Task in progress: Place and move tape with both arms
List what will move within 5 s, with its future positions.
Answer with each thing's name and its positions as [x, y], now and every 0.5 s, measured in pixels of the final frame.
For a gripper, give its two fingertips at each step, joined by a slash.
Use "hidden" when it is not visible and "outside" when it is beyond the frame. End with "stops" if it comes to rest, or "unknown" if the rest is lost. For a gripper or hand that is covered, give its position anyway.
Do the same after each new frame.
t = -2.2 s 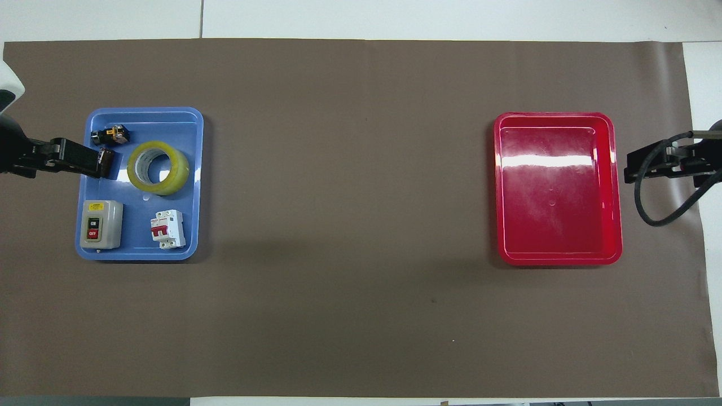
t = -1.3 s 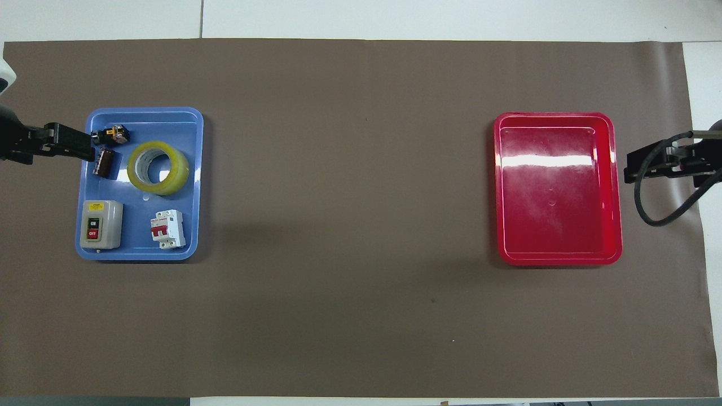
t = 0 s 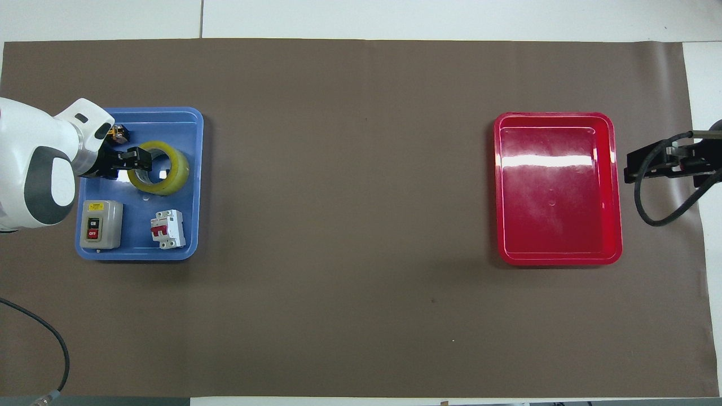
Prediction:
yellow tape roll: [158, 168] [159, 165] [244, 143] [327, 160] [367, 187] stops
robot's left gripper: [145, 164]/[113, 170] [139, 166]/[130, 167] [197, 135]/[187, 139] [332, 166]/[323, 171] [352, 191]/[343, 196] [311, 151]/[273, 173] [133, 146]/[76, 160] [105, 176]/[44, 186] [85, 187]/[25, 193] stops
robot's right gripper: [696, 179]/[630, 175] [696, 179]/[630, 175] [696, 179]/[630, 175] [696, 179]/[630, 175] [695, 180]/[629, 177] [691, 181]/[626, 179] [585, 171]/[531, 178] [440, 186]/[397, 194] [412, 182]/[374, 191] [408, 177]/[372, 187] [398, 175]/[385, 179]

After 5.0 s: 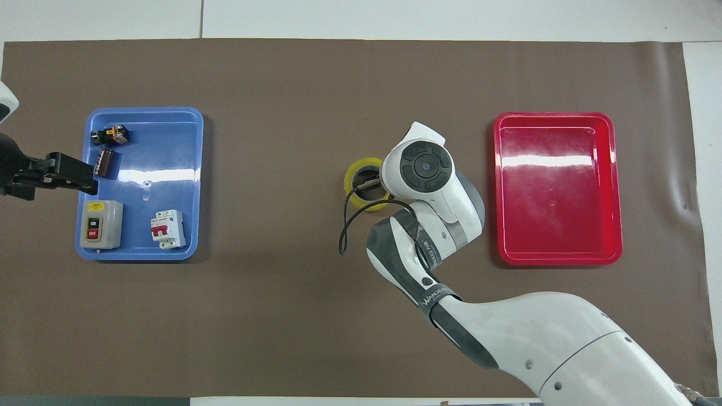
yellow tape roll: [371, 185] [439, 168] [551, 178] [556, 193] stops
robot's right gripper: [398, 175]/[386, 178] [465, 160]/[456, 163] [593, 167]/[584, 172] [575, 181]/[567, 185] [574, 182]/[566, 186] [577, 183]/[566, 188] [631, 174]/[584, 182] [716, 191]/[649, 186] [713, 186]/[647, 180] [719, 190]/[650, 186] [720, 179]/[652, 176]

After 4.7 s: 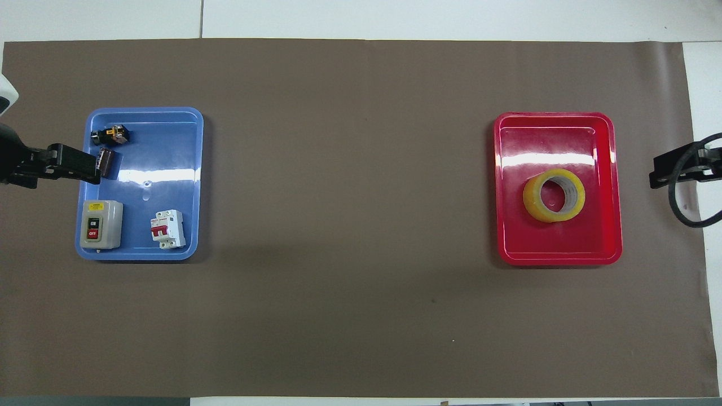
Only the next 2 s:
robot's right gripper: outside/[656, 181] [720, 179]/[652, 176] [719, 178]/[651, 175] [715, 171]/[648, 171] [715, 171]/[648, 171]

